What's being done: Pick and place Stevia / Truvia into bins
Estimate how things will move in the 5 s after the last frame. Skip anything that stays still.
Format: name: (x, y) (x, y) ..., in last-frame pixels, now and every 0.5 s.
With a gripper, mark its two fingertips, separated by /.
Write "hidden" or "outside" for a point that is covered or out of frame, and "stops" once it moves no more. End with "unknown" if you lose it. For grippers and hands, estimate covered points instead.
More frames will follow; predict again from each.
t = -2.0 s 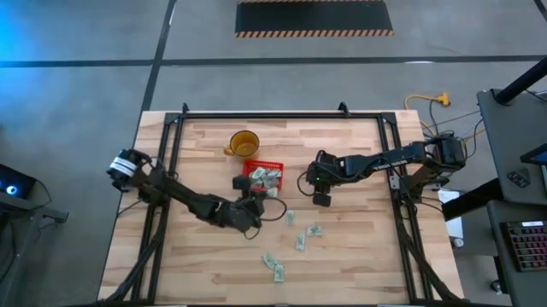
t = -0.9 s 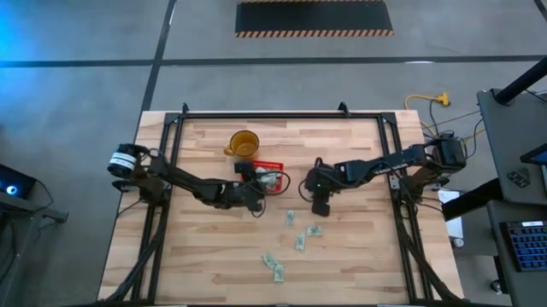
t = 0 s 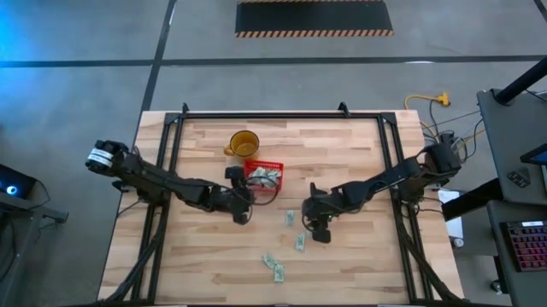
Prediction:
green sweetener packet: (314, 230) (314, 230) (314, 230) hidden hidden hidden hidden hidden hidden (270, 172) (268, 171)
robot's left gripper: (254, 184)/(256, 195) (253, 189)/(253, 200) (250, 189)/(251, 201) (250, 189)/(251, 201) (250, 189)/(251, 201) (250, 189)/(251, 201) (250, 189)/(251, 201) (250, 189)/(251, 201) (250, 194)/(251, 206) (250, 202)/(252, 214) (250, 202)/(252, 214)
robot's right gripper: (308, 226)/(308, 222) (309, 230)/(310, 226) (309, 228)/(309, 224) (308, 213)/(309, 210) (310, 208)/(310, 205) (311, 215)/(311, 213) (313, 214)/(313, 213) (303, 203)/(303, 203) (281, 180)/(281, 180) (272, 169)/(272, 169) (271, 166)/(271, 166)

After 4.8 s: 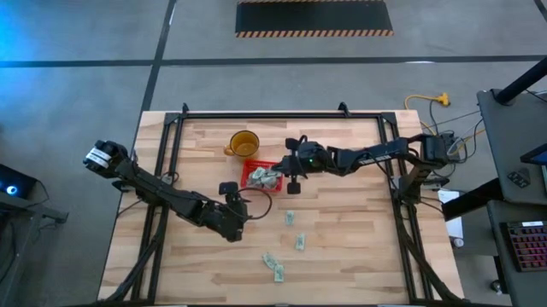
green sweetener packet: (269, 260) (269, 260) (269, 260) (269, 260) (269, 260) (269, 260) (269, 260) (269, 257) (267, 229) (265, 185) (265, 173)
robot's left gripper: (250, 202)/(252, 214) (250, 202)/(252, 214) (250, 203)/(251, 215) (259, 229)/(256, 241) (268, 249)/(262, 260) (272, 256)/(266, 267) (273, 256)/(267, 266) (270, 259)/(269, 260) (267, 232)/(267, 232) (263, 182)/(263, 183) (258, 172)/(258, 173)
robot's right gripper: (271, 168)/(271, 168) (267, 166)/(267, 166) (268, 168)/(269, 166) (274, 178)/(274, 170) (288, 193)/(287, 186) (289, 193)/(288, 187) (290, 193)/(289, 188) (293, 194)/(292, 189) stops

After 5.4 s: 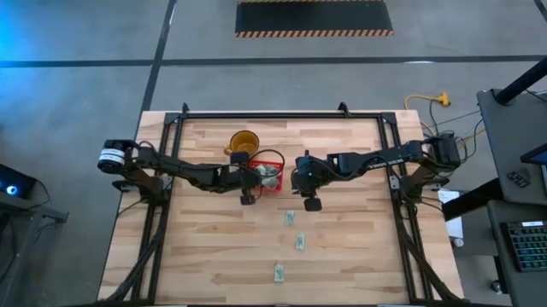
green sweetener packet: (290, 217) (290, 217) (290, 217) (290, 217) (290, 217) (289, 217) (289, 216) (284, 207) (276, 192) (269, 181) (269, 180)
robot's left gripper: (258, 174)/(258, 174) (256, 170)/(258, 179) (252, 169)/(254, 183) (250, 171)/(252, 186) (244, 177)/(245, 193) (242, 178)/(242, 194) (242, 179)/(242, 196) (242, 179)/(242, 196) (242, 179)/(242, 195) (245, 181)/(245, 197) (247, 182)/(247, 198)
robot's right gripper: (293, 193)/(293, 190) (295, 196)/(294, 194) (292, 209)/(290, 205) (292, 218)/(291, 214) (286, 223)/(284, 219) (288, 224)/(287, 221) (288, 217)/(288, 215) (284, 211)/(284, 211) (271, 194)/(271, 194) (270, 181)/(270, 181) (270, 184)/(270, 178)

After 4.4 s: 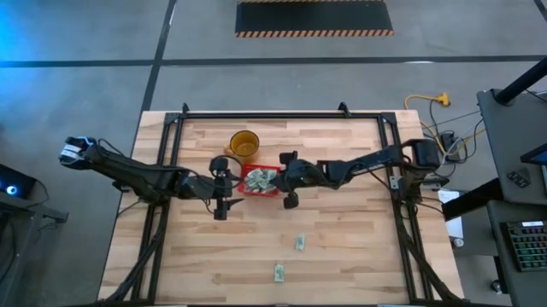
robot's left gripper: (244, 180)/(244, 196) (247, 182)/(247, 198) (246, 182)/(247, 198) (246, 184)/(246, 200) (248, 188)/(248, 203) (245, 195)/(243, 210) (243, 204)/(239, 219) stops
robot's right gripper: (270, 182)/(270, 182) (270, 183)/(270, 179) (276, 195)/(274, 186) (296, 227)/(293, 218) (298, 241)/(296, 233) (299, 242)/(297, 235) (298, 246)/(297, 239) (304, 241)/(304, 236) (302, 241)/(302, 237) (299, 242)/(299, 233) (299, 240)/(299, 233)

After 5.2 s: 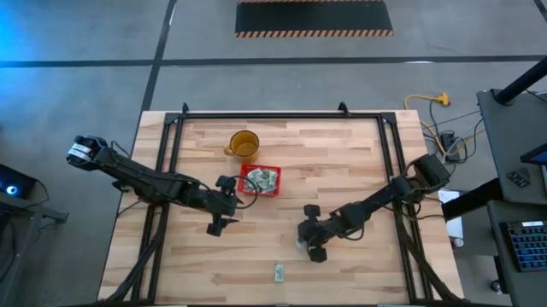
green sweetener packet: (300, 243) (298, 241) (289, 226) (277, 191) (273, 174) (271, 176) stops
robot's left gripper: (243, 203)/(239, 219) (243, 203)/(239, 219) (243, 203)/(239, 219) (248, 204)/(245, 219) (249, 206)/(246, 222) (251, 208)/(249, 223) (260, 214)/(257, 229) (261, 235)/(252, 248) (265, 258)/(253, 270) (278, 270)/(266, 279) (282, 268)/(270, 277)
robot's right gripper: (299, 239)/(299, 234) (298, 236)/(298, 236) (290, 222)/(290, 222) (276, 183)/(276, 183) (275, 171)/(275, 171) (275, 179)/(275, 173) (281, 196)/(280, 188) (287, 213)/(286, 207) (297, 220)/(297, 216) stops

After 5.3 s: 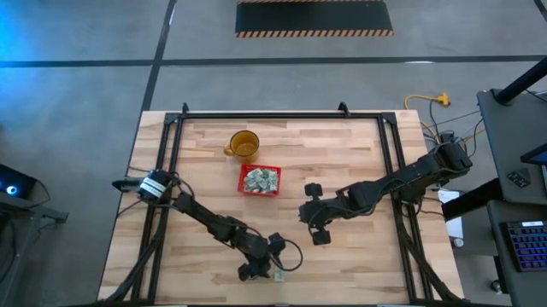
green sweetener packet: (279, 273) (279, 273) (279, 273) (279, 272) (279, 272) (279, 259) (270, 223) (255, 185) (257, 177) (260, 178) (262, 178)
robot's left gripper: (282, 266)/(271, 276) (285, 262)/(274, 273) (283, 264)/(276, 271) (281, 265)/(278, 269) (280, 266)/(280, 267) (279, 256)/(279, 256) (272, 224)/(272, 225) (248, 176)/(248, 176) (259, 175)/(259, 175) (258, 174)/(259, 179) (257, 168)/(259, 180)

